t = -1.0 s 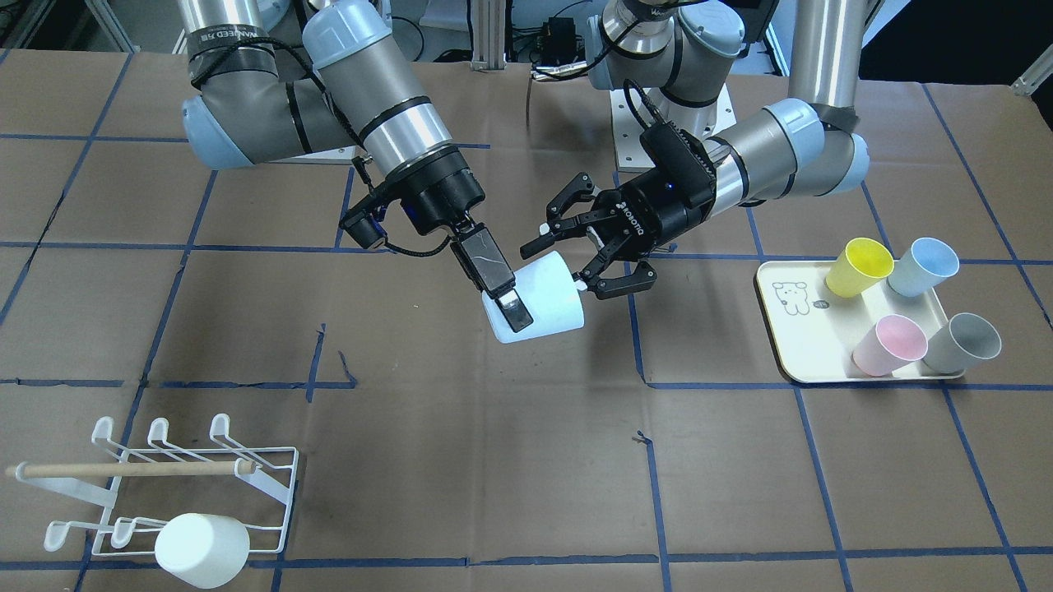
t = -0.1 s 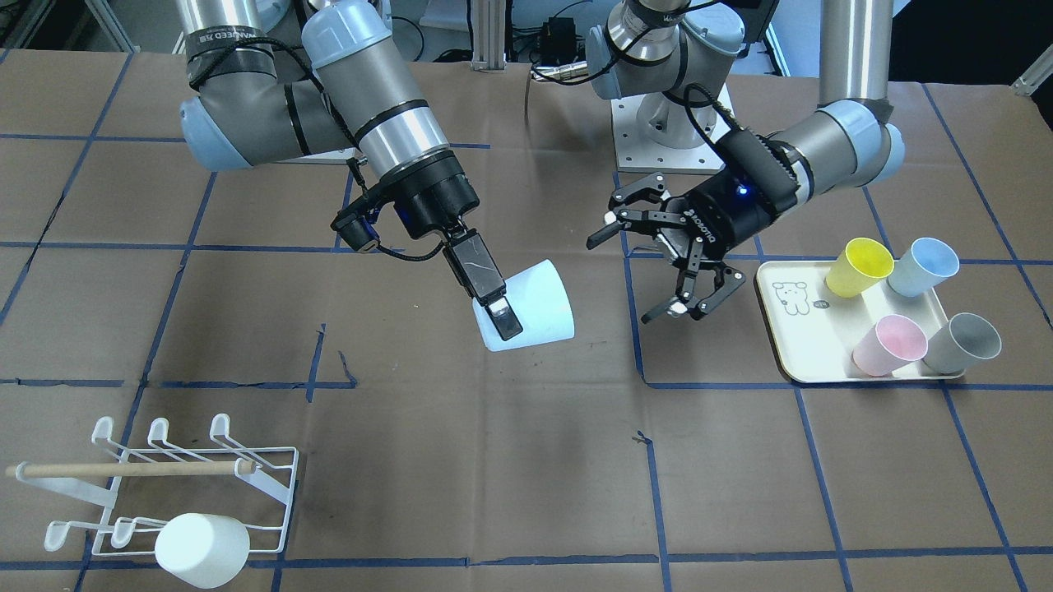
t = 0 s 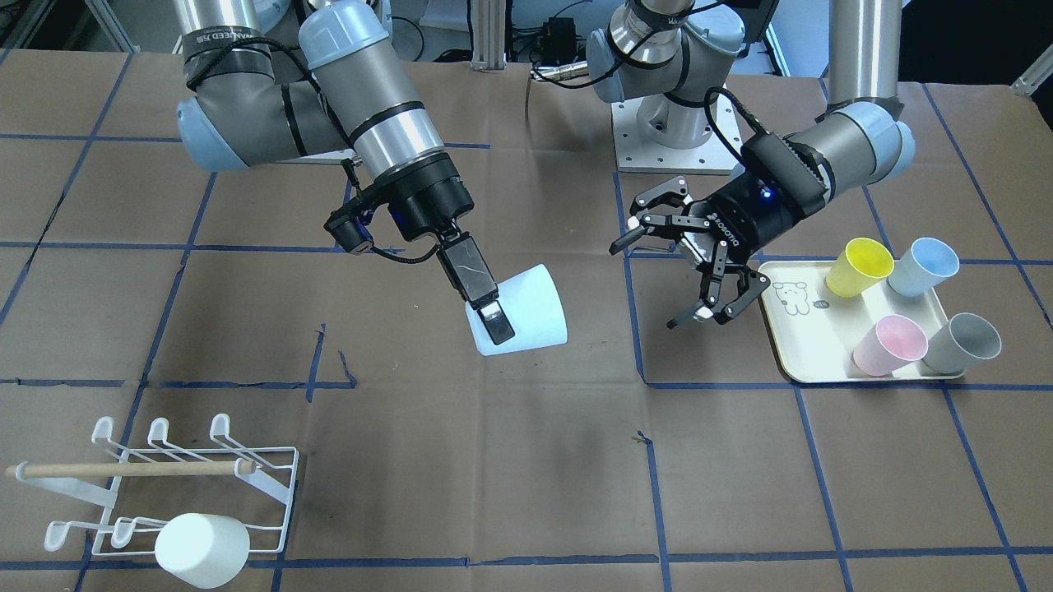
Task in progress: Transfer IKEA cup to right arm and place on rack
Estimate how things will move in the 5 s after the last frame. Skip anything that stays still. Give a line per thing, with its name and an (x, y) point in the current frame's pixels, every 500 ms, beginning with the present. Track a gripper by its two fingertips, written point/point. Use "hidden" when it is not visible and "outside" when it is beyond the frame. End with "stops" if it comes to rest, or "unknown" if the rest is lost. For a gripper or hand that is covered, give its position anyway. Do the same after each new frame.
pale blue cup: (518, 311) (408, 354) (298, 397) (173, 449) (73, 504) (36, 555) (32, 551) (38, 547) (57, 544) (76, 540) (82, 540)
robot's left gripper: (661, 322)/(609, 253) (751, 395)/(681, 337) (786, 460)/(702, 427) (780, 392)/(692, 373) (767, 285)/(686, 272) (763, 263)/(684, 251) stops
robot's right gripper: (504, 336)/(497, 329) (426, 372)/(415, 369) (295, 414)/(268, 415) (172, 451)/(126, 452) (71, 528)/(3, 528) (14, 584)/outside (25, 578)/outside (28, 568)/outside (53, 556)/outside (57, 549)/outside (42, 532)/outside

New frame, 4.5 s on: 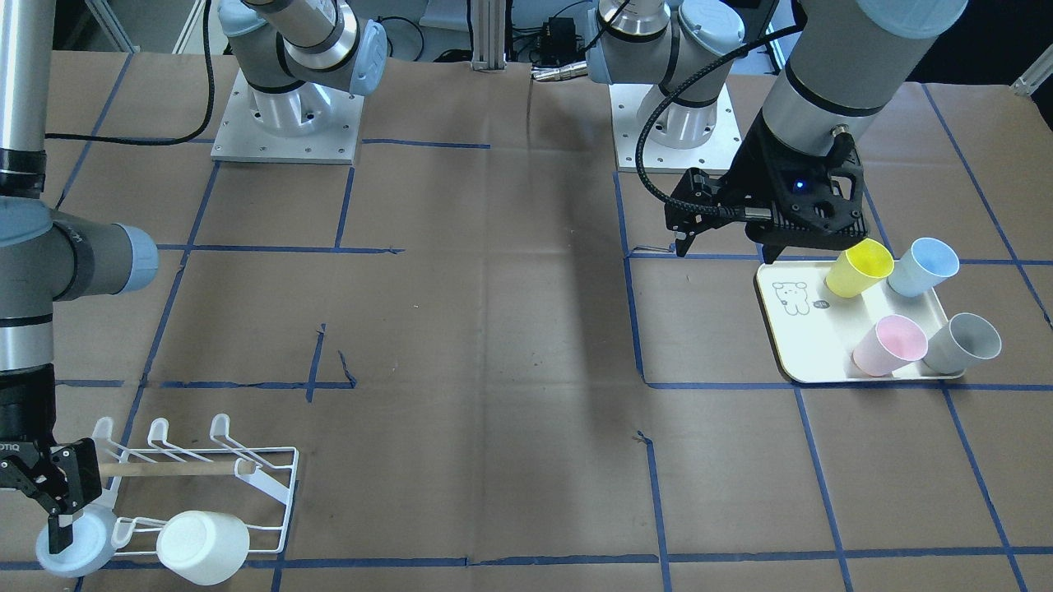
robot's right gripper: (56, 549)/outside (44, 529)/outside (128, 461)/(29, 468) (248, 346)/(161, 357) (294, 248)/(215, 256) (297, 213)/(218, 214) (310, 206)/(226, 205) stops

